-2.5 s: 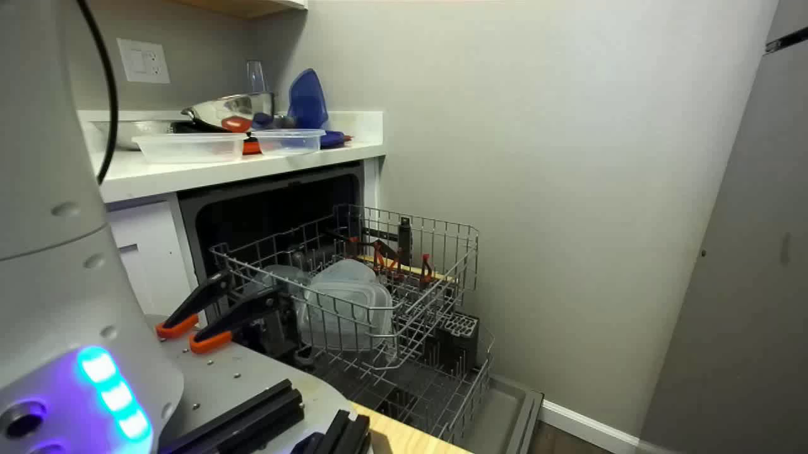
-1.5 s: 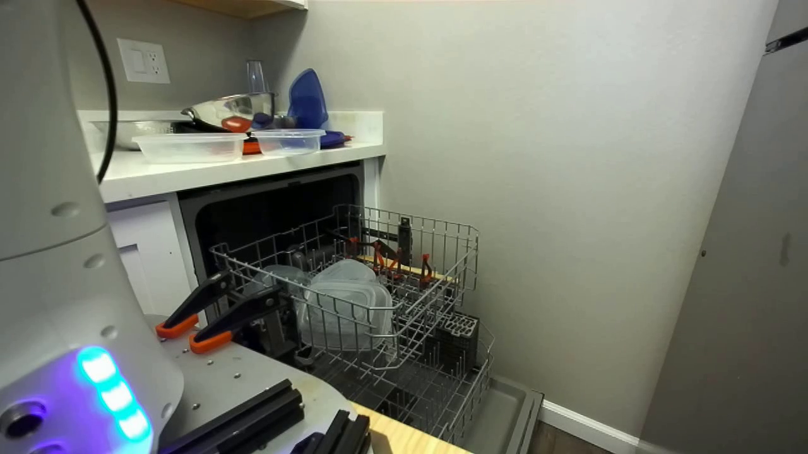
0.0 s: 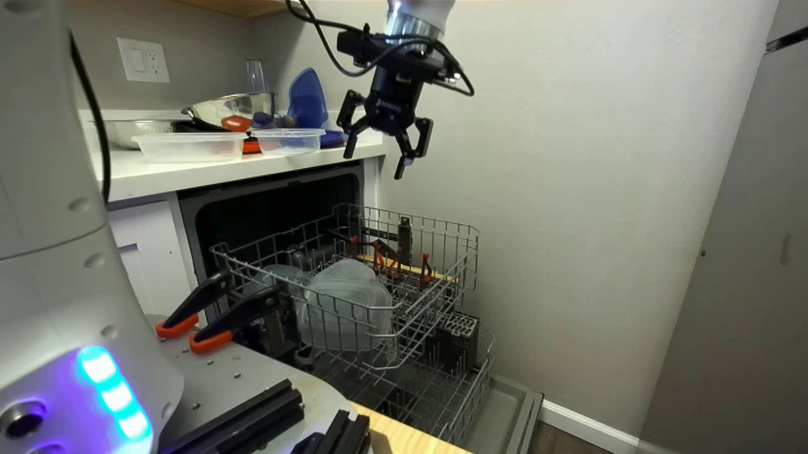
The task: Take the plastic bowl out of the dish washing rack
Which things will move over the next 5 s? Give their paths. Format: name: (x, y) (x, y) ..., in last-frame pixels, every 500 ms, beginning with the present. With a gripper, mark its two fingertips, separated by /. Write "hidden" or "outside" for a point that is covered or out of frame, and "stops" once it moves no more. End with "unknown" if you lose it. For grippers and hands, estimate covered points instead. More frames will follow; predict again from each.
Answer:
gripper: (395, 179)/(349, 161) (384, 206)/(342, 189) (396, 220)/(355, 210) (402, 224)/(361, 215) (394, 221)/(354, 209) (393, 221)/(353, 209) (390, 228)/(353, 218) (391, 239)/(358, 228) (391, 251)/(362, 241) (391, 261)/(367, 250) (389, 262)/(368, 251)

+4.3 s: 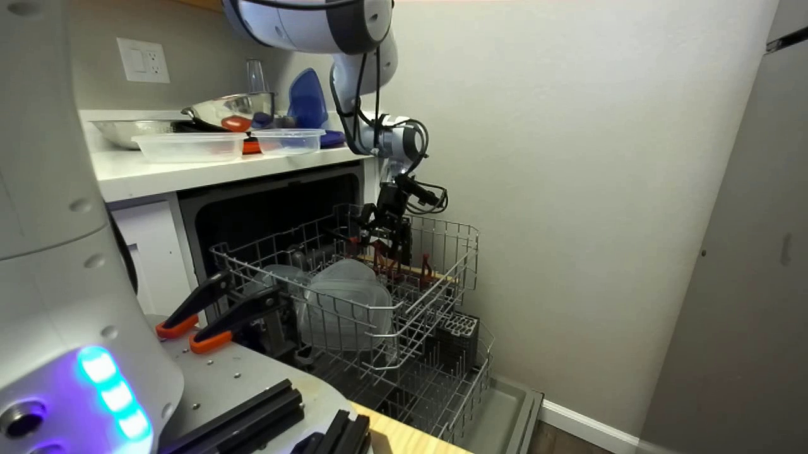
gripper: (392, 259)/(366, 249) (387, 260)/(366, 249) (399, 266)/(378, 257) (394, 276)/(373, 270) (381, 290)/(362, 281) (380, 294)/(361, 284) (376, 295)/(356, 283) (363, 294)/(343, 275) (354, 288)/(334, 265) (339, 291)/(321, 267) (328, 301)/(312, 280)

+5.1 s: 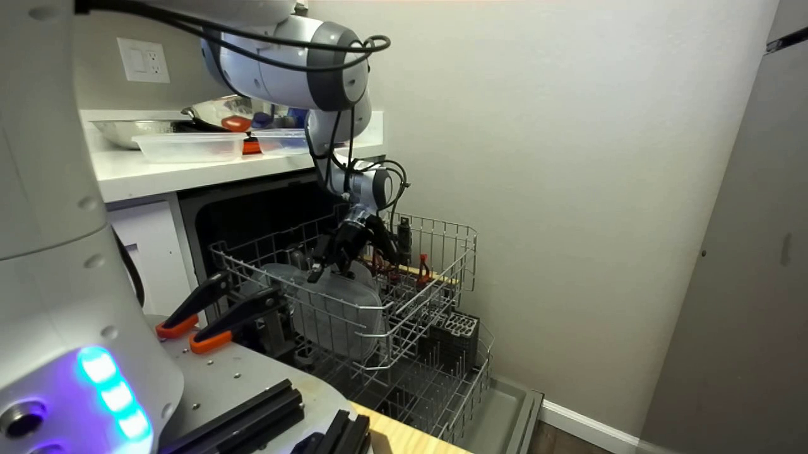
translucent square plastic bowl: (338, 317) (336, 314) (333, 274) (330, 232) (337, 219) (345, 213) (330, 203) (334, 188) (339, 179) (340, 171) (340, 166)
small clear plastic container: (288, 141) (288, 141) (288, 141) (288, 141) (288, 141) (288, 141) (286, 141) (271, 134) (266, 131) stops
wide whitish plastic container: (191, 148) (191, 148) (191, 148) (191, 148) (191, 148) (191, 148) (191, 148) (176, 149) stops
gripper: (326, 300)/(313, 283) (318, 295)/(314, 290) (309, 252)/(308, 251) (301, 207)/(300, 205) (304, 199)/(303, 198) (323, 200)/(322, 199) (303, 198)/(301, 197) (303, 195)/(301, 195) (313, 190)/(311, 190) (318, 179)/(316, 180) (318, 179)/(316, 179)

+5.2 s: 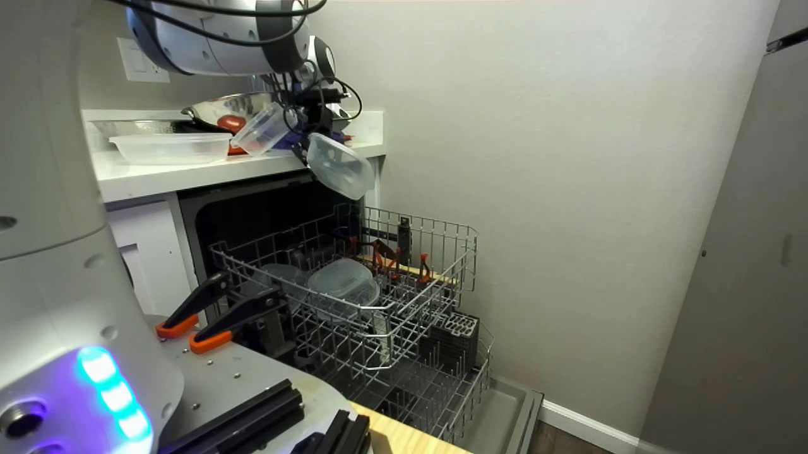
translucent square plastic bowl: (340, 166) (348, 141) (340, 111) (321, 83) (303, 54) (287, 59) (273, 74) (264, 86) (251, 96) (236, 97) (222, 97)
small clear plastic container: (264, 129) (271, 138) stops
gripper: (318, 179)/(316, 179) (331, 160)/(329, 161) (334, 133)/(332, 133) (327, 129)/(325, 130) (289, 78)/(288, 79) (261, 76)/(259, 77) (244, 91)/(243, 92) (235, 97)/(233, 98) (220, 105)/(219, 105) (204, 101)/(203, 101) (193, 101)/(192, 101)

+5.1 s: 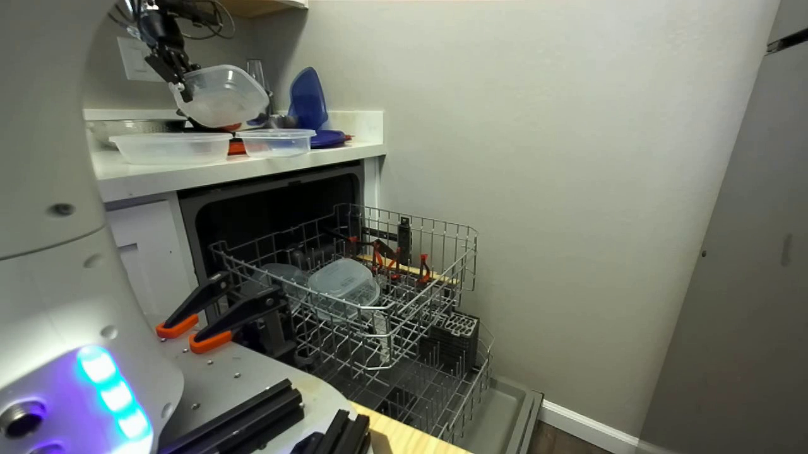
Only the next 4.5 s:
translucent square plastic bowl: (220, 97) (217, 101) (215, 105) (210, 108) (205, 114) (199, 121) (197, 133) stops
gripper: (192, 101)/(191, 101) (186, 106)/(185, 106) (187, 110)/(186, 109) (186, 111)/(184, 110) (174, 128)/(173, 128) (177, 128)/(176, 128) (178, 126)/(169, 123) (175, 102)/(160, 96) (186, 93)/(168, 88) (183, 74)/(157, 67)

